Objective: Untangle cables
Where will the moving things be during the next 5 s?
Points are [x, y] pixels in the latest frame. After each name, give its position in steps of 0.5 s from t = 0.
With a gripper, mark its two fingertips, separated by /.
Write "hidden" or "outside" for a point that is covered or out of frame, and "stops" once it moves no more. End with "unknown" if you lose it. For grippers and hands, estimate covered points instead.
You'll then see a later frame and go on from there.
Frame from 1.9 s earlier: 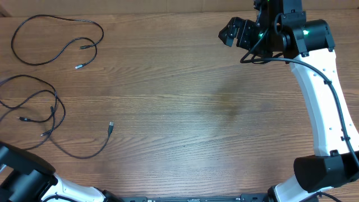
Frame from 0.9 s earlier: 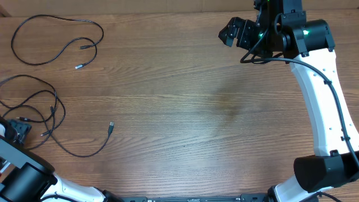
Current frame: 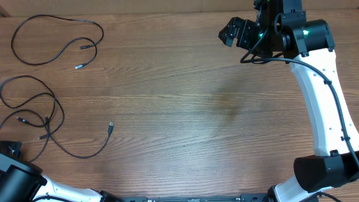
long black USB cable: [46, 140] [45, 142] [45, 142] [45, 142] [45, 142] [45, 142] [45, 143] [44, 146] stops
robot's left gripper: [18, 166]/[18, 166] [10, 165]/[12, 154] [30, 137]/[35, 125] [34, 139]/[40, 129] [31, 126]/[37, 115] [38, 122]/[42, 117] [30, 116]/[30, 116] [15, 150]/[15, 150] [5, 157]/[8, 147] [18, 143]/[21, 137] [43, 138]/[47, 132]

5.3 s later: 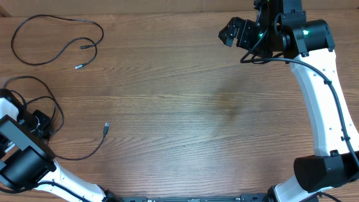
black looped cable: [35, 107] [36, 104] [37, 103] [37, 103] [35, 104] [32, 104] [33, 109] [32, 113] [31, 112] [29, 111] [28, 109]
robot's left gripper: [46, 139]/[51, 133] [48, 129]/[50, 126] [45, 130]/[52, 122] [46, 139]/[52, 132] [46, 136]/[46, 136] [35, 124]/[35, 124] [38, 142]/[38, 141] [41, 151]/[42, 150] [41, 150]/[50, 138] [48, 134]/[54, 124] [50, 119]/[53, 115]

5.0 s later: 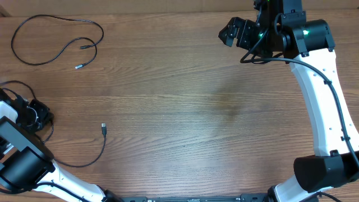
robot's left gripper: [50, 119]/[53, 115] [55, 103]/[57, 100] [36, 96]/[44, 78] [48, 91]/[57, 69] [62, 96]/[84, 84] [105, 137]/[129, 134] [100, 154]/[128, 147] [112, 127]/[140, 132] [129, 119]/[156, 139] [125, 119]/[152, 135] [113, 112]/[143, 121]

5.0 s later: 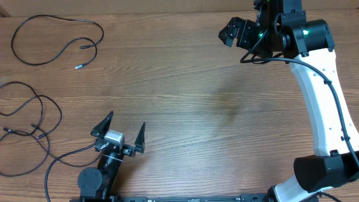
robot's left gripper: [113, 112]/[143, 121] [100, 118]/[130, 119] [94, 119]/[124, 118] stops
robot's right gripper: [221, 36]/[247, 46] [221, 36]/[247, 46] [221, 36]/[247, 46] [221, 36]/[247, 46] [221, 36]/[247, 46] [227, 36]/[256, 42] [242, 47]/[275, 43] [248, 86]/[279, 79] [251, 112]/[281, 106] [249, 116]/[279, 109] [250, 116]/[280, 110]

